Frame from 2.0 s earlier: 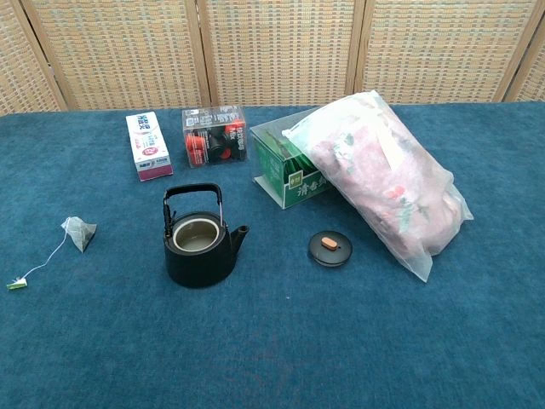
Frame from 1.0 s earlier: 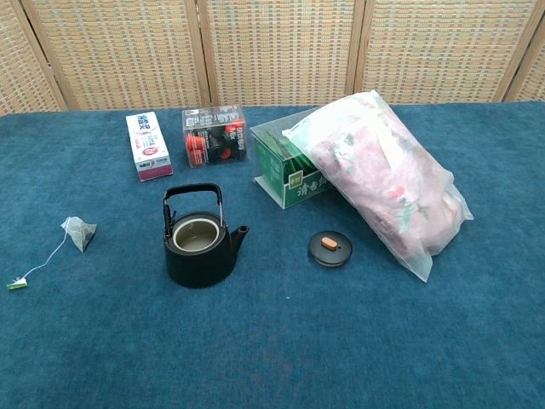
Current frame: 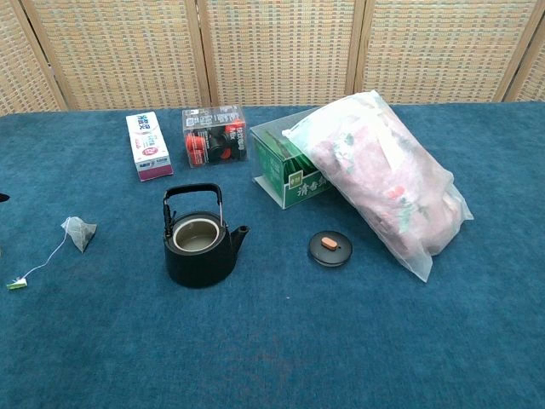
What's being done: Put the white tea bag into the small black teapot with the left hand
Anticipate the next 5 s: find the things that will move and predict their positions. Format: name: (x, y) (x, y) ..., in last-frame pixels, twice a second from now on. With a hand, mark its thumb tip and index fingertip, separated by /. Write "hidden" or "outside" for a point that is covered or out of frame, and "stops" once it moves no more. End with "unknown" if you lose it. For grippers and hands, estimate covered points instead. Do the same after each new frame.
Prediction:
white tea bag: (79, 232) (79, 232) (79, 232) (79, 232) (79, 232) (79, 232) (80, 233) (86, 234) (110, 229) (148, 215) (163, 204)
left robot hand: (0, 276)/(0, 259) (0, 286)/(11, 268) (6, 293)/(15, 278) (11, 296)/(20, 280) (15, 288)/(20, 287) (15, 274)/(20, 273) (12, 215)/(16, 213) (13, 147)/(19, 146) (54, 111)/(61, 110) (108, 95)/(114, 96) (141, 102)/(146, 104)

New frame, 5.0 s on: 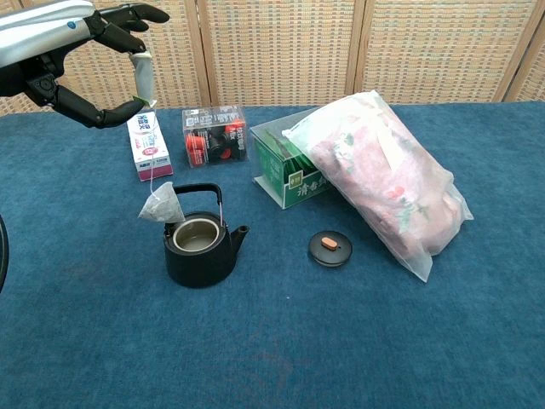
white tea bag: (163, 204) (168, 206) (214, 212) (195, 228) stops
left robot hand: (141, 102)/(146, 104) (158, 95)/(163, 95) (178, 104)/(183, 106) (152, 135)/(158, 136) (122, 180)/(127, 179) (88, 245)/(93, 244) (65, 247)/(115, 202) (77, 210)/(133, 174) (109, 192)/(169, 198) (124, 211)/(174, 216) (142, 220)/(185, 225)

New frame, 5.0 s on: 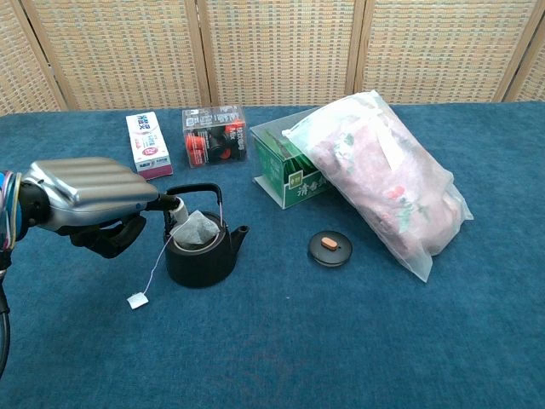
white tea bag: (195, 230) (197, 234) (195, 238) (195, 238) (195, 240) stops
left robot hand: (142, 220)/(185, 225) (155, 228)/(195, 233) (154, 233)/(197, 239) (156, 226)/(199, 232) (160, 230)/(200, 235) (162, 229)/(202, 233) (156, 204)/(204, 207) (89, 143)/(153, 114) outside outside outside

